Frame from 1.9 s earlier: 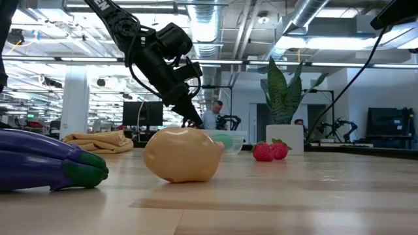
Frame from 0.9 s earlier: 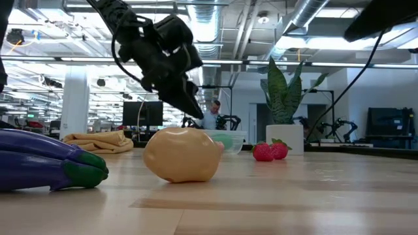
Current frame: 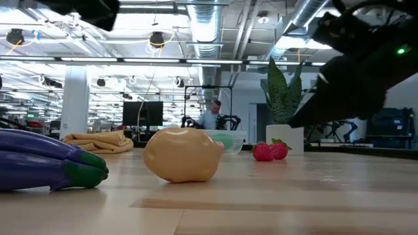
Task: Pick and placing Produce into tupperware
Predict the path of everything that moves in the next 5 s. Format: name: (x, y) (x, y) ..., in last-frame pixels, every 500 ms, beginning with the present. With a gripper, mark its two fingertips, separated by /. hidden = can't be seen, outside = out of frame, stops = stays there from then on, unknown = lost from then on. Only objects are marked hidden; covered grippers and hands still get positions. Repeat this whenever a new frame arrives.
red strawberry: (263, 152) (263, 152) (263, 152) (263, 152) (260, 153) (259, 153) (254, 148) (239, 137) (221, 111) (218, 104) (215, 100)
robot's left gripper: (109, 13)/(90, 3) (85, 12)/(66, 3) (85, 8)/outside (86, 9)/outside (87, 10)/outside (87, 10)/outside (87, 10)/outside (87, 11)/outside (87, 11)/outside (87, 11)/outside (89, 12)/(72, 1)
robot's right gripper: (290, 125)/(298, 118) (265, 136)/(275, 131) (254, 147)/(264, 143) (252, 153)/(262, 149) (255, 153)/(260, 151) (255, 153)/(260, 150) (250, 148)/(255, 146) (237, 136)/(242, 135) (218, 108)/(225, 108) (215, 99)/(223, 101) (211, 98)/(218, 101)

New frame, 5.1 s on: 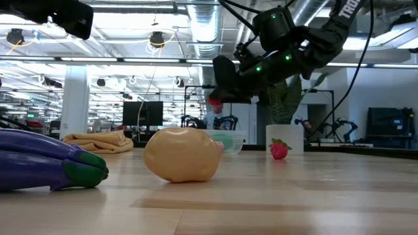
red strawberry: (215, 99) (207, 94) (197, 119) (200, 125) (202, 129) hidden hidden hidden hidden hidden hidden
robot's left gripper: (90, 10)/outside (91, 4)/outside (92, 5)/outside (91, 4)/outside (92, 6)/outside (94, 8)/outside (116, 56)/(102, 49) (82, 79)/(52, 67) (62, 120)/(22, 114) (49, 60)/outside (112, 35)/(73, 13)
robot's right gripper: (210, 97)/(217, 100) (205, 92)/(211, 95) (196, 116)/(203, 118) (196, 120)/(204, 121) (192, 120)/(205, 121) (192, 85)/(205, 87) (242, 67)/(243, 72) (299, 69)/(292, 76) (316, 78)/(311, 82) stops

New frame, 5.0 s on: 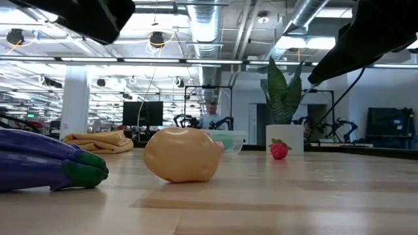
purple eggplant bunch: (46, 160) (46, 160) (46, 160) (46, 160) (46, 160) (46, 160) (40, 161) (41, 161) (44, 161) (50, 157) (75, 134)
robot's left gripper: (112, 35)/(73, 13) (115, 52)/(68, 26) (78, 65)/(9, 21) (78, 80)/(20, 45) (68, 131)/outside (65, 150)/outside (67, 181)/outside (69, 182)/outside (66, 183)/(15, 188) (73, 181)/(28, 186) (103, 153)/(60, 157)
robot's right gripper: (314, 76)/(310, 82) (314, 77)/(310, 82) (314, 77)/(310, 82) (315, 78)/(311, 83) (315, 78)/(311, 83) (316, 81)/(311, 85) (319, 92)/(315, 95) stops

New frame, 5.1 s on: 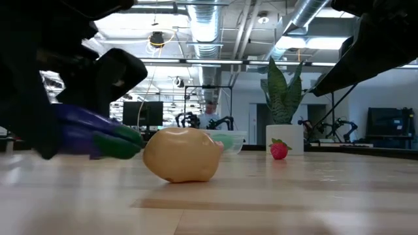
purple eggplant bunch: (80, 130) (95, 104) (141, 83) (175, 79) (191, 102) (196, 107) (197, 109) (198, 101) (195, 87) (191, 88) (190, 93)
robot's left gripper: (107, 150)/(66, 153) (114, 120)/(79, 123) (162, 74)/(150, 87) (179, 81)/(173, 93) (187, 102)/(183, 111) (197, 115)/(195, 121) (197, 118)/(195, 122) (198, 102)/(196, 103) (195, 89)/(195, 88) (191, 93)/(192, 91) (191, 102)/(192, 102)
robot's right gripper: (318, 92)/(314, 94) (318, 92)/(315, 94) (319, 92)/(315, 94) (319, 92)/(315, 94) (319, 92)/(315, 94) (319, 92)/(315, 95) (319, 92)/(315, 95) (320, 94)/(315, 95) (317, 92)/(314, 95) (316, 92)/(313, 94) (310, 94)/(309, 96)

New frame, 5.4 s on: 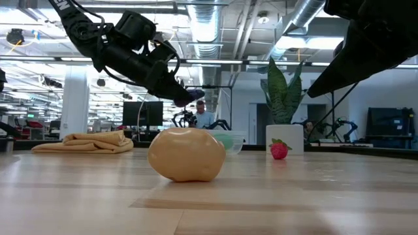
purple eggplant bunch: (189, 97) (194, 106) (198, 114) (201, 119) hidden hidden hidden hidden hidden hidden hidden
robot's left gripper: (192, 101)/(193, 100) (194, 104)/(195, 103) (203, 121)/(205, 121) (203, 123)/(205, 122) (210, 94)/(211, 90) outside outside outside stops
robot's right gripper: (310, 94)/(309, 96) (308, 95)/(307, 96) (307, 95)/(307, 97) (307, 95)/(307, 97) (300, 97)/(303, 99) (290, 130)/(303, 131) (270, 125)/(287, 131) (266, 130)/(282, 136) (259, 155)/(276, 158) (266, 158)/(280, 159) (271, 159)/(280, 160)

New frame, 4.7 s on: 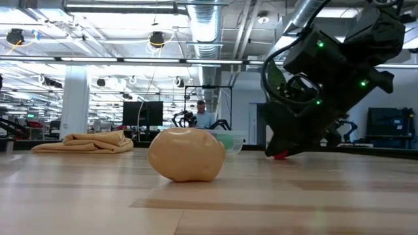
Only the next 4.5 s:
red strawberry: (279, 149) (277, 150) (276, 150) (261, 133) (241, 105) (222, 94) (210, 109) (213, 121) (212, 125) (212, 127)
robot's right gripper: (269, 159)/(280, 160) (270, 159)/(279, 159) (266, 157)/(275, 158) (250, 141)/(258, 143) (228, 103)/(235, 108) (208, 87)/(216, 92) (199, 109)/(208, 111) (207, 119)/(216, 120) (206, 118)/(217, 120) (196, 105)/(211, 108)

